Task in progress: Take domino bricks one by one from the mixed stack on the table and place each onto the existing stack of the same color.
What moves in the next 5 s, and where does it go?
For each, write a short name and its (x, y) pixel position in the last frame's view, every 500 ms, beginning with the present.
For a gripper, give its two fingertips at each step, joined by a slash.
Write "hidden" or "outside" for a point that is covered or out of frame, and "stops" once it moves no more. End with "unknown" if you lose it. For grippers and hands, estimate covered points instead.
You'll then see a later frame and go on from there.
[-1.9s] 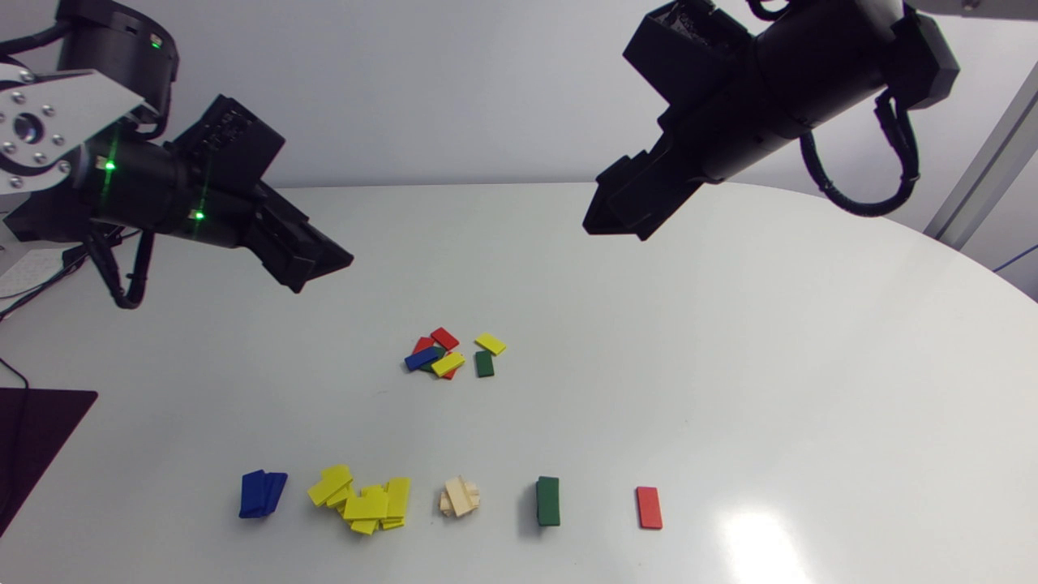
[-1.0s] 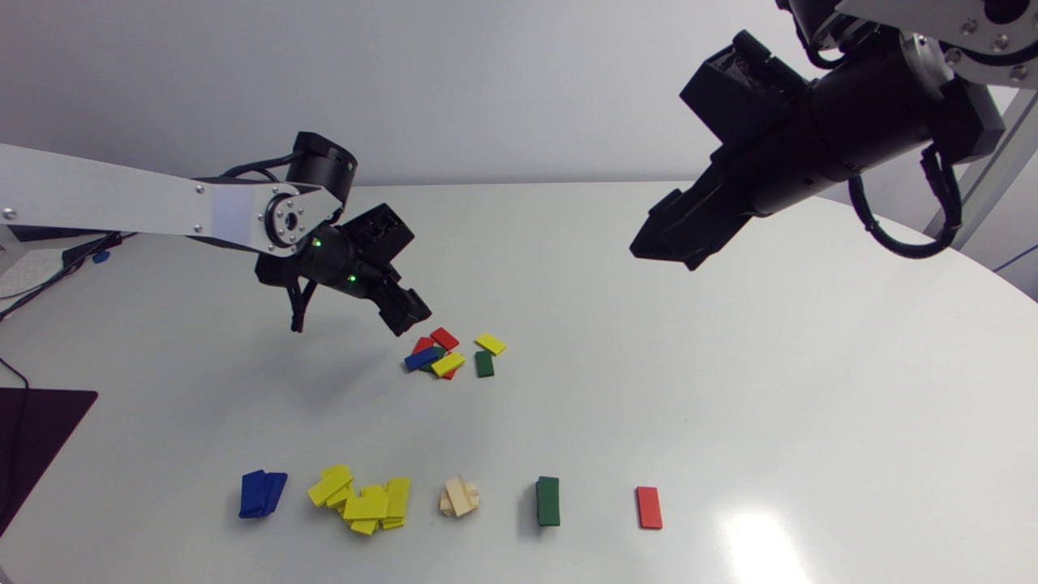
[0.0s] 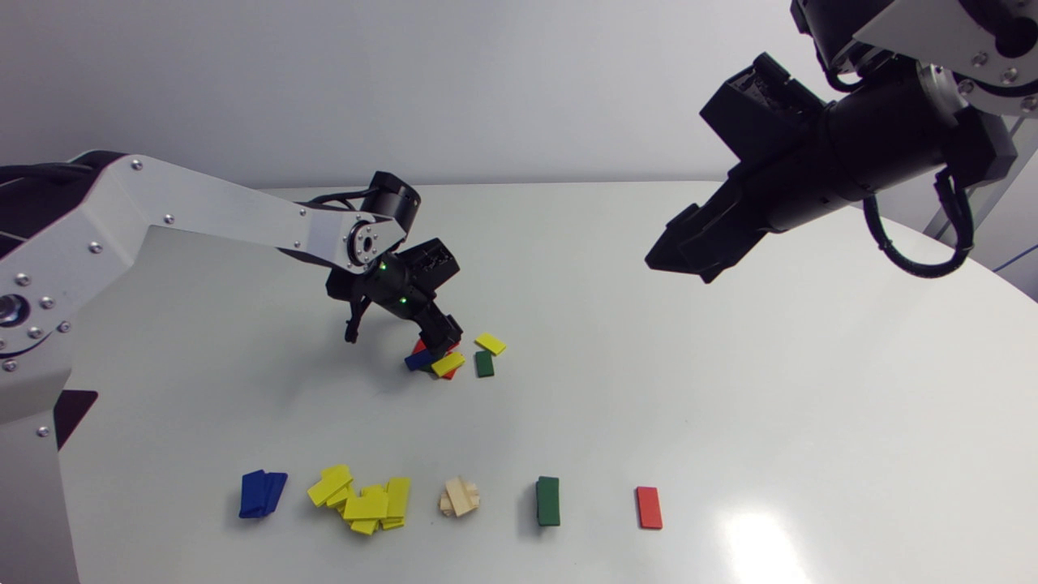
red domino brick: (448, 342) (447, 342) (446, 342) hidden hidden hidden hidden hidden (428, 318) (449, 334) (507, 375)
blue domino brick: (422, 359) (422, 359) (422, 359) (422, 359) (422, 359) (422, 359) (422, 359) (420, 362) (413, 372) stops
green domino brick: (435, 355) hidden hidden hidden hidden (435, 355) (434, 357) (431, 364) (428, 373) stops
robot's left gripper: (431, 309)/(458, 348) (426, 315)/(453, 353) (427, 316)/(454, 354) (432, 321)/(457, 354) (439, 330)/(455, 352) (432, 328)/(452, 352) (433, 333)/(451, 353) (430, 336)/(444, 353) (423, 335)/(437, 353) (448, 319)/(461, 342) (514, 363)/(523, 394)
robot's right gripper: (643, 271)/(689, 233) (646, 273)/(691, 235) (649, 273)/(694, 234) (652, 272)/(698, 234) (655, 269)/(701, 230) (655, 271)/(701, 232) (656, 271)/(702, 231) (657, 271)/(704, 232) (658, 286)/(704, 247) (650, 293)/(694, 256) (656, 323)/(699, 286)

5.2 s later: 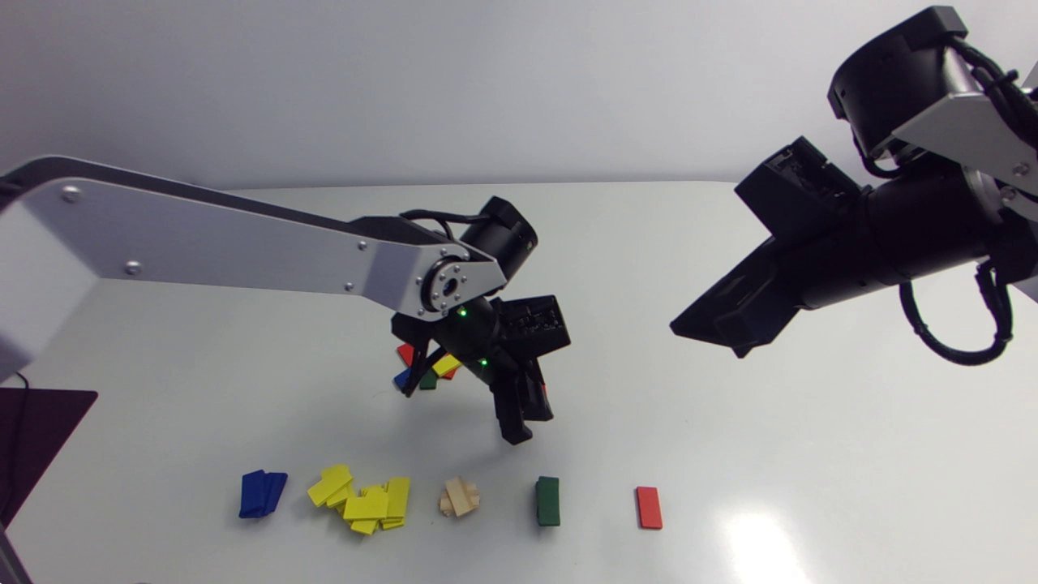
red domino brick: (537, 396) (563, 416) hidden (573, 425) (573, 425) (573, 425) (573, 425) (573, 425) (573, 425) (574, 423) (591, 423)
robot's left gripper: (540, 392)/(546, 424) (577, 399)/(582, 430) (588, 406)/(593, 444) (564, 376)/(574, 429) (442, 309)/(467, 360) (426, 350)/(451, 403) stops
robot's right gripper: (668, 337)/(711, 299) (680, 359)/(724, 321) (682, 355)/(727, 319) (668, 360)/(708, 318) (613, 421)/(626, 368) (589, 455)/(591, 400) (579, 447)/(580, 394) (576, 455)/(577, 401) (574, 458)/(574, 405) (571, 451)/(571, 422) (586, 424)/(587, 393)

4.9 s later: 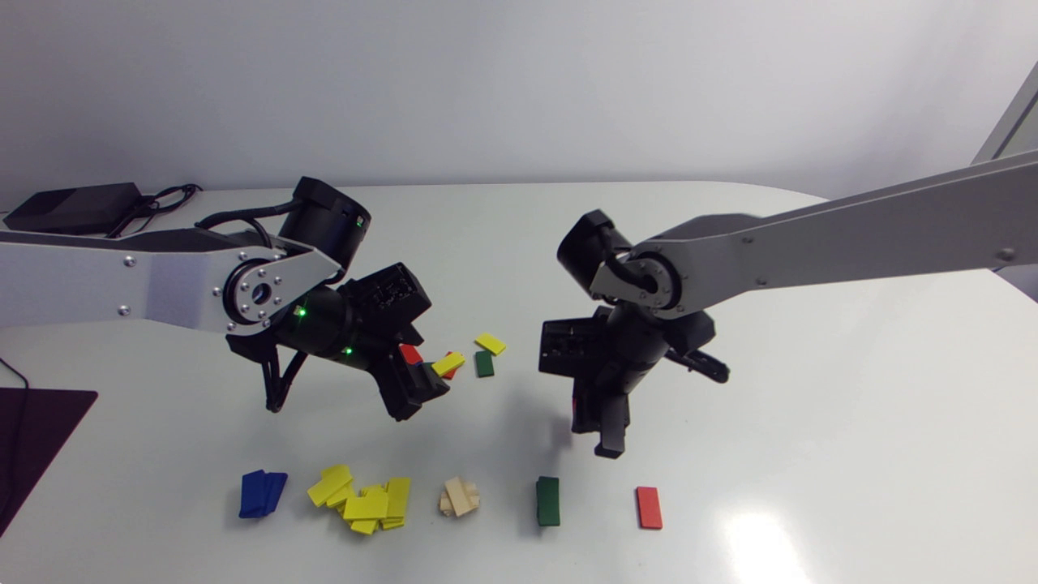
red domino brick: (582, 414) (627, 459) (647, 485) (650, 498) (649, 504) (649, 503) (648, 503) (647, 503) hidden hidden hidden
robot's left gripper: (420, 347)/(446, 401) (424, 348)/(450, 403) (425, 354)/(452, 408) (429, 356)/(455, 411) stops
robot's right gripper: (579, 435)/(580, 405) (637, 489)/(637, 454) (644, 517)/(644, 480) (648, 529)/(648, 492) (646, 533)/(647, 496) (647, 529)/(647, 490) (646, 533)/(647, 484) (639, 536)/(639, 484) (616, 531)/(617, 496) (625, 523)/(626, 491) (629, 524)/(630, 492)

